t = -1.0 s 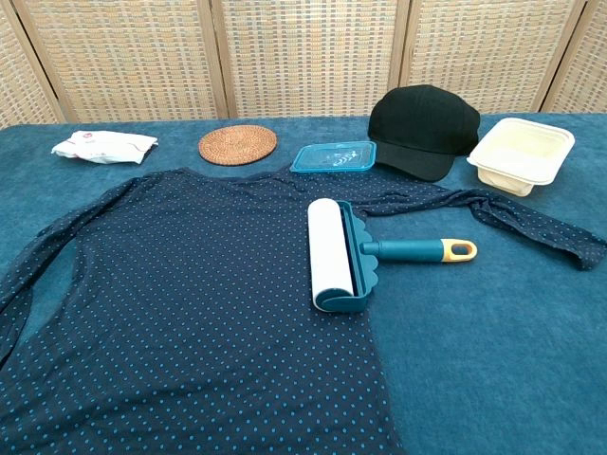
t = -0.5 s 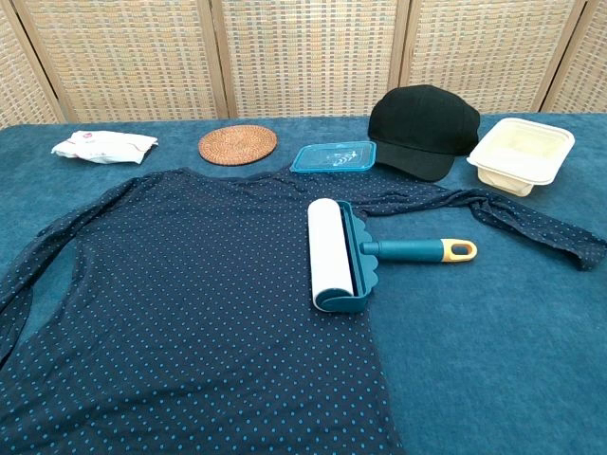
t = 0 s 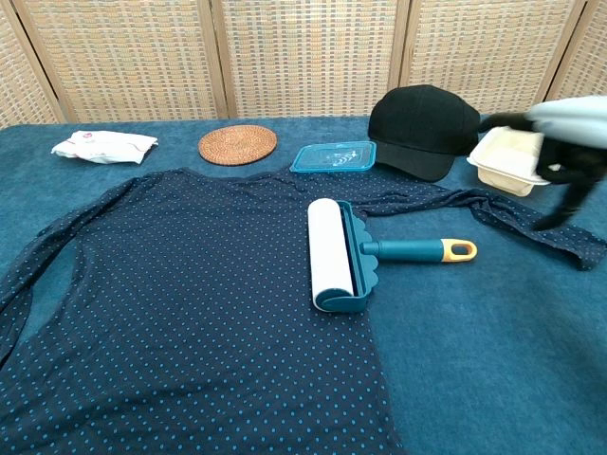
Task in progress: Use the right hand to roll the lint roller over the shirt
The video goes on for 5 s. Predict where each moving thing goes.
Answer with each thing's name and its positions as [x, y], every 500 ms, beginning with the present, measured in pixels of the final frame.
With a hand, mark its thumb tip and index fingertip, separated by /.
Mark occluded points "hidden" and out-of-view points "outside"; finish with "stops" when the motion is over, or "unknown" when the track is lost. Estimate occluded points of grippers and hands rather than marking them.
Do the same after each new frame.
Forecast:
teal and white lint roller: [360, 254] [360, 254] [360, 254] [360, 253] [346, 245] [294, 228] [227, 264] [273, 258] [337, 232] [298, 252] [200, 306]
right robot hand: [534, 227]/[476, 132] [414, 260]/[380, 207] [407, 266]/[387, 228] [410, 264]/[396, 237] [398, 248]/[383, 223] [353, 211]/[335, 189] [280, 232]/[258, 211] [322, 228]/[299, 209] [384, 204]/[360, 188] [347, 227]/[322, 211] [246, 288]/[220, 270]

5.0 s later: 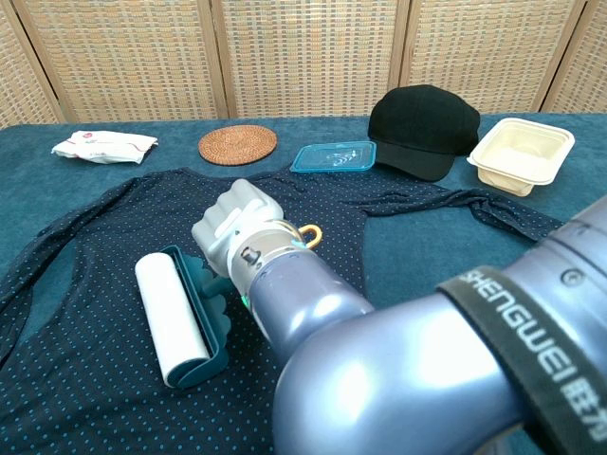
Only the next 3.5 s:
teal and white lint roller: [200, 306] [289, 254] [330, 237] [263, 279] [236, 297] [332, 250] [356, 251] [355, 252]
right robot hand: [246, 288]/[220, 270] [327, 230]/[303, 215] [372, 215]/[349, 200] [302, 258]/[279, 243] [274, 275]/[250, 260] [372, 230]/[351, 217] [422, 246]/[377, 187] [456, 195]/[404, 97]

